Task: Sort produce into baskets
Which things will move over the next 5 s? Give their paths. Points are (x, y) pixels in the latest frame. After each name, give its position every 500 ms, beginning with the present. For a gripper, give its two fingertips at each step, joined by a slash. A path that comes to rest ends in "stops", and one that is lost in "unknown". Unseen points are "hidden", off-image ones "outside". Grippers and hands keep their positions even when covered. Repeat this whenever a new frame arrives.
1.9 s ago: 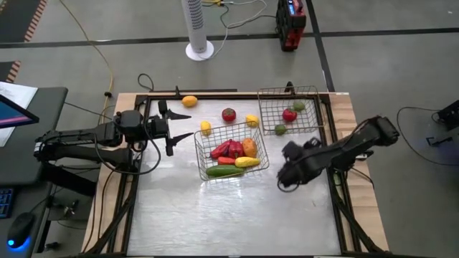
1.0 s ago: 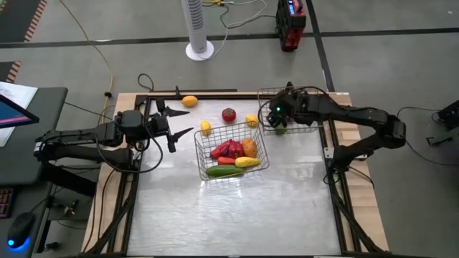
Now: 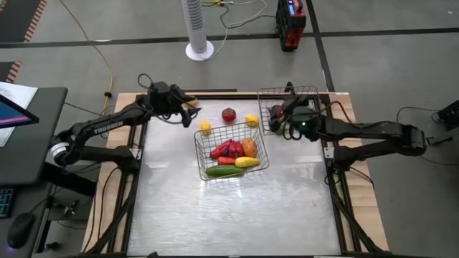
orange mango: (189, 101) (189, 101) (189, 101) (189, 102) (191, 103) (195, 107) (197, 110) (197, 109) (199, 110) (202, 113) (204, 111)
robot's left gripper: (196, 99)/(201, 108) (183, 91)/(191, 99) (187, 92)/(194, 99) (187, 96)/(193, 103) (188, 102)/(192, 106) (193, 104)/(195, 107) (195, 106)/(199, 111) (195, 105)/(200, 112) (196, 106)/(201, 114) (201, 110)/(205, 119) (208, 111)/(211, 120)

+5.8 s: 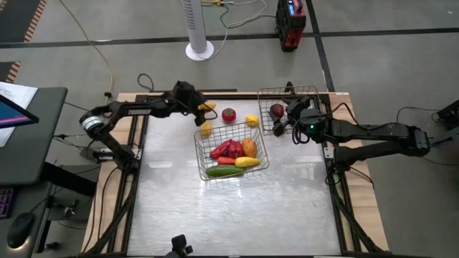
orange mango: (207, 107) (226, 111) (239, 97) (237, 97) (224, 103) (206, 128) (207, 160) (235, 174) (254, 136) (260, 127) (265, 118)
robot's left gripper: (207, 103)/(210, 110) (226, 107)/(228, 115) (238, 92)/(242, 101) (241, 93)/(244, 102) (225, 92)/(229, 102) (203, 122)/(205, 132) (208, 154)/(207, 165) (236, 168)/(235, 180) (256, 131)/(255, 143) (261, 104)/(263, 112) (267, 97)/(270, 103)

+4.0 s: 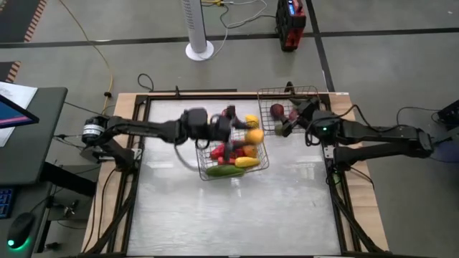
orange mango: (254, 136) (260, 127) (265, 118) (270, 120) (270, 121) (270, 122) (270, 122) (272, 122) stops
yellow squash: (247, 162) (247, 162) (247, 162) (247, 162) (247, 162) (247, 162) (247, 162) (249, 165) (252, 169) stops
brown potato: (249, 148) (249, 148) (249, 148) (249, 148) (249, 148) (249, 148) (249, 148) (252, 151) (257, 156) (259, 159) (259, 160)
red bell pepper: (236, 150) (236, 150) (236, 150) (236, 150) (236, 150) (236, 150) (236, 150) (239, 151) (244, 154) stops
long red pepper: (221, 149) (221, 149) (221, 149) (221, 149) (221, 149) (221, 149) (221, 149) (224, 150) (229, 150) stops
robot's left gripper: (256, 131)/(255, 143) (261, 104)/(263, 112) (267, 97)/(270, 103) (266, 101)/(271, 109) (247, 99)/(248, 111) (223, 96)/(224, 106) (214, 108)/(214, 117) (209, 119)/(209, 127) (206, 120)/(207, 129) (202, 121)/(202, 130) (197, 122)/(198, 131)
robot's right gripper: (275, 112)/(289, 100) (276, 113)/(290, 101) (276, 113)/(290, 100) (276, 113)/(290, 101) (276, 116)/(289, 103) (273, 121)/(285, 108) (273, 122)/(286, 109) (273, 121)/(285, 108) stops

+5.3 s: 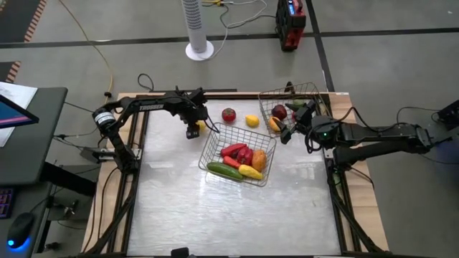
yellow lemon: (200, 126) (202, 120) (224, 105) (245, 104) (260, 102) (268, 105) (270, 110) stops
robot's left gripper: (197, 123)/(198, 130) (198, 118)/(199, 125) (222, 102)/(223, 109) (242, 101)/(244, 108) (258, 99)/(260, 105) (265, 99)/(267, 107) (259, 96)/(261, 109) (229, 99)/(230, 109) (229, 103)/(230, 113) (232, 108)/(232, 122) (225, 110)/(225, 121)

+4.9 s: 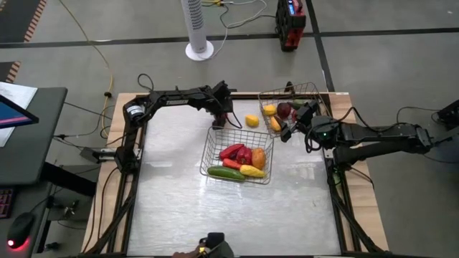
red pomegranate: (222, 115) (229, 112) (249, 104) (265, 97) (262, 95) (257, 88) (272, 89) (280, 90) (278, 98) (271, 112) (271, 113)
robot's left gripper: (226, 110)/(226, 122) (233, 107)/(233, 118) (263, 96)/(264, 108) (269, 88)/(272, 101) (266, 85)/(270, 99) (260, 81)/(261, 97) (274, 79)/(277, 93) (283, 83)/(286, 96) (282, 91)/(285, 102) (269, 92)/(270, 108) (246, 102)/(247, 113)

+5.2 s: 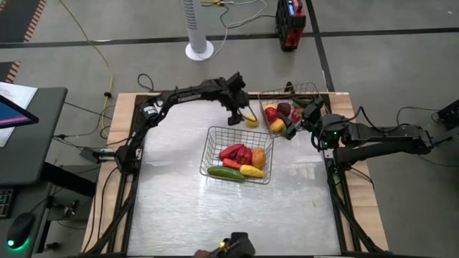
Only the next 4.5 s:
robot's left gripper: (244, 108)/(244, 119) (254, 110)/(254, 122) (253, 109)/(253, 122) (255, 106)/(255, 118) (251, 111)/(252, 123) (249, 114)/(249, 127) (248, 115)/(248, 121) (248, 115)/(248, 118) (257, 115)/(257, 124) (255, 113)/(255, 126)

